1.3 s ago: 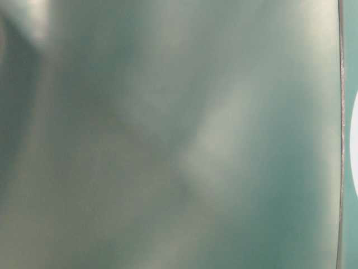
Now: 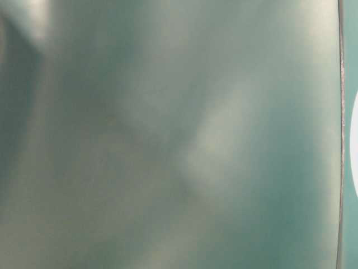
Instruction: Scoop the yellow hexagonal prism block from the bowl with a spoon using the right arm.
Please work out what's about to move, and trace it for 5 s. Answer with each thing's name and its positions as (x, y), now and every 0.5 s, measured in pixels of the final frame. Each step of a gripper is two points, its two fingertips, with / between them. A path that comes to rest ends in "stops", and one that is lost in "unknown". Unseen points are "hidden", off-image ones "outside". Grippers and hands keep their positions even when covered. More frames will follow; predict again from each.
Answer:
red spoon: hidden hidden hidden hidden hidden hidden (341, 50) (344, 64) (351, 68) (355, 71) hidden
robot's right gripper: outside outside outside outside outside outside outside/(313, 10) (314, 48)/(316, 48) (340, 75)/(339, 73) (349, 78)/(345, 74) outside

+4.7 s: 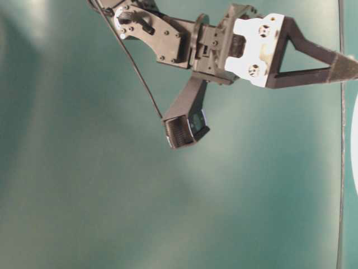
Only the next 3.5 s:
red spoon: hidden hidden hidden (354, 140) (334, 157) (253, 157) (216, 138) (229, 131)
yellow hexagonal prism block: hidden hidden hidden hidden (326, 198) (246, 176) (210, 151) (223, 144)
robot's right gripper: outside/(357, 72) outside outside/(357, 125) (349, 151)/(343, 140) (314, 155)/(312, 144) (228, 124)/(233, 119) (194, 97)/(202, 96) (205, 90)/(213, 89)

